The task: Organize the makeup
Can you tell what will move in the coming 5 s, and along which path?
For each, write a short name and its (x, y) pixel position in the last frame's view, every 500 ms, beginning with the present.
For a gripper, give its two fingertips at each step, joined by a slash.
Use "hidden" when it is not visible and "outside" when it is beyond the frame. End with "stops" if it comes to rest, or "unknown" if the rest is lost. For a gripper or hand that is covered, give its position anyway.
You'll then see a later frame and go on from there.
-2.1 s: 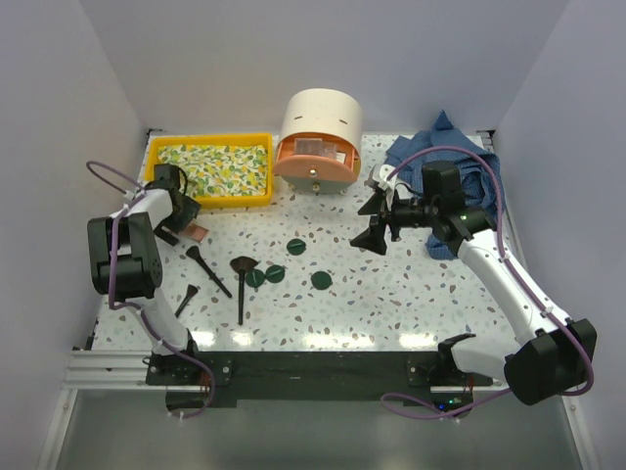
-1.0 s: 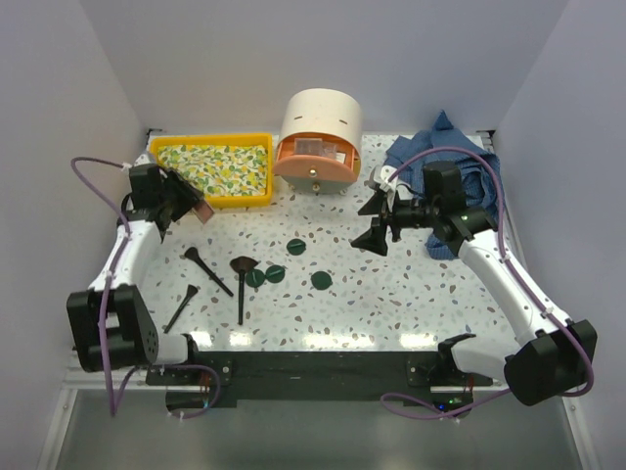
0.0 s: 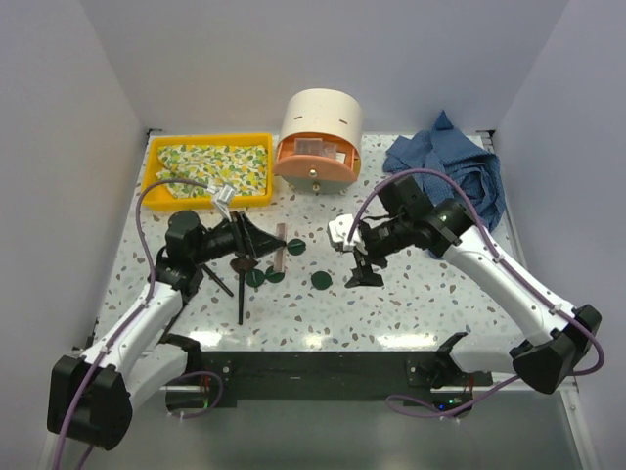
pink blush palette: (281, 247) (290, 273) (295, 283) (297, 281) (295, 282) hidden hidden hidden hidden hidden (314, 146)
robot's left gripper: (279, 241)/(285, 242) (290, 274)/(297, 272) (293, 283)/(301, 281) (294, 281)/(304, 280) (292, 280)/(302, 279) (282, 265)/(305, 265) (230, 212)/(262, 214) (212, 229)/(247, 232) (205, 234)/(240, 238) (204, 230)/(239, 234) (202, 229)/(238, 233)
robot's right gripper: (345, 285)/(336, 251) (343, 312)/(324, 288) (328, 326)/(310, 312) (298, 322)/(277, 309) (288, 300)/(283, 297) (286, 299)/(284, 297) (305, 283)/(303, 280) (321, 213)/(321, 209) (322, 158)/(323, 153) (308, 146)/(309, 142) (303, 134)/(304, 130)

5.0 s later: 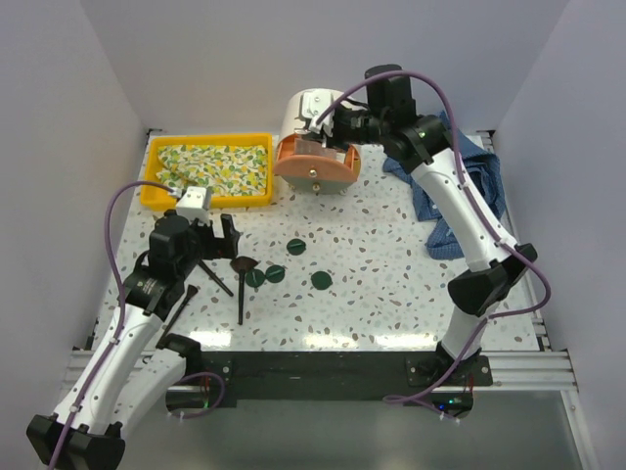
robot's right gripper: (304, 134)/(304, 130) (316, 136)/(316, 133) (314, 135)/(314, 132) (310, 137)/(310, 133) (309, 146)/(310, 133) (310, 148)/(312, 133) (313, 151)/(316, 137) (338, 188)/(340, 173) (352, 230)/(352, 213) (351, 238)/(351, 220) (347, 236)/(346, 219)

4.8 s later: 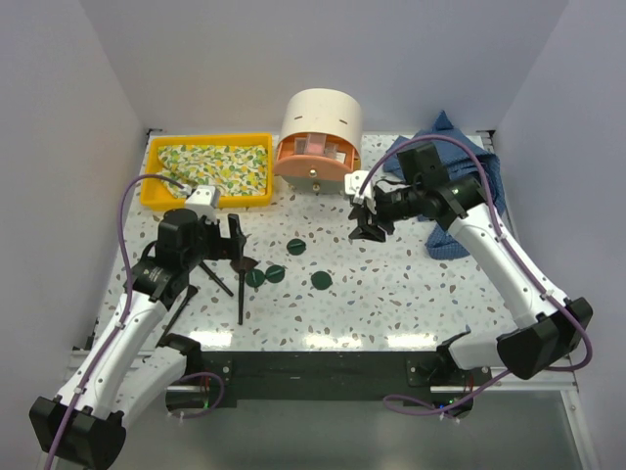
robot's right gripper: (350, 236)/(349, 218) (343, 238)/(342, 221) (335, 241)/(334, 224) (331, 241)/(329, 223) (328, 237)/(327, 220) (326, 235)/(325, 218) (324, 234)/(323, 217) (323, 233)/(321, 216) (319, 233)/(318, 216) (312, 231)/(310, 214) (311, 211)/(312, 200)

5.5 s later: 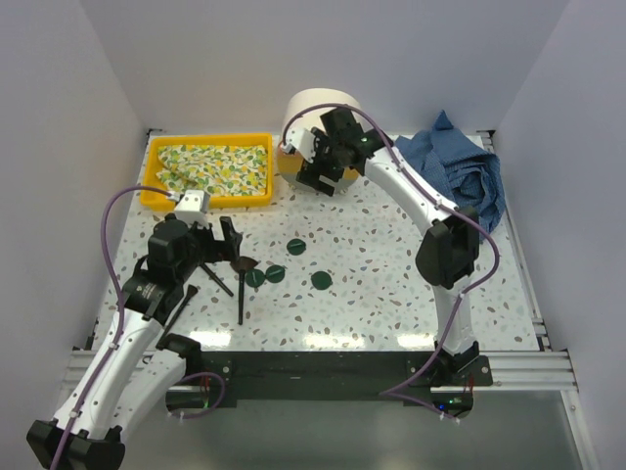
robot's left gripper: (205, 232)/(240, 235) (205, 232)/(240, 235) (208, 234)/(243, 237) (223, 234)/(255, 237) (248, 230)/(275, 231) (274, 228)/(297, 228) (297, 217)/(319, 215) (306, 198)/(322, 191) (315, 175)/(322, 171) (317, 172)/(323, 168) (315, 169)/(321, 165)
robot's right gripper: (317, 188)/(325, 159) (315, 186)/(325, 157) (328, 208)/(338, 176) (347, 226)/(361, 195) (363, 222)/(380, 197) (359, 223)/(376, 198) (360, 222)/(377, 197) (364, 219)/(382, 195) stops

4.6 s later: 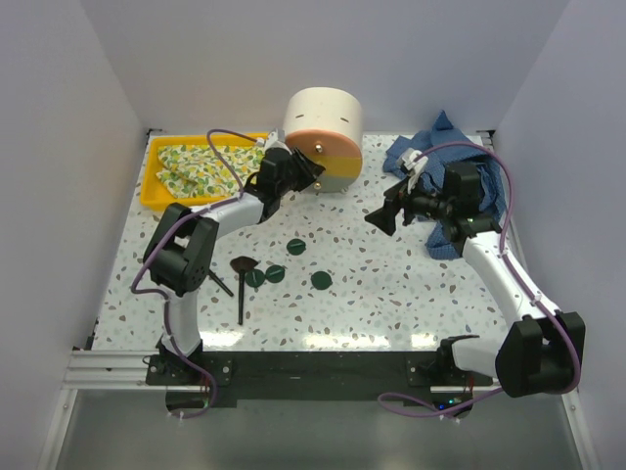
yellow organizer drawer: (321, 165) (319, 166) (316, 171) (312, 176) stops
robot's left gripper: (317, 171)/(322, 167) (316, 169)/(321, 165) (308, 188)/(313, 185) (303, 207)/(320, 198) (271, 199)/(298, 199) (221, 214)/(255, 221) (216, 221)/(251, 228) stops
robot's right gripper: (365, 217)/(383, 193) (366, 217)/(384, 194) (367, 216)/(385, 192) (366, 218)/(383, 193) (360, 239)/(369, 211) (340, 267)/(342, 240) (337, 270)/(339, 246) (337, 269)/(338, 251) (329, 273)/(332, 256) (323, 281)/(325, 263) (322, 275)/(322, 274)

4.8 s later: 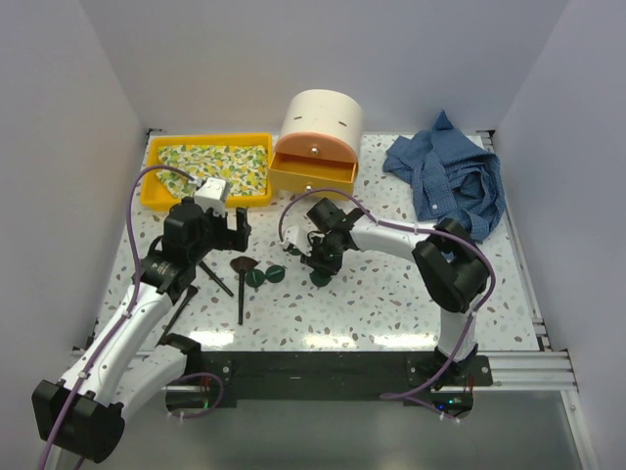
dark green round powder puff: (320, 278) hidden hidden hidden hidden (337, 177) stops
robot's left gripper: (215, 219)/(249, 227) (215, 219)/(249, 227) (215, 219)/(249, 227) (215, 219)/(249, 227) (215, 219)/(249, 227) (233, 223)/(264, 235) (265, 243)/(293, 252) (274, 244)/(302, 253) (285, 235)/(310, 244) (288, 240)/(303, 244) (291, 242)/(300, 245)
robot's right gripper: (322, 275)/(322, 271) (329, 258)/(329, 258) (333, 174)/(333, 173) (335, 162)/(336, 159) (334, 168)/(341, 158) (340, 248)/(344, 221) (351, 259)/(355, 233) (352, 258)/(357, 231) stops

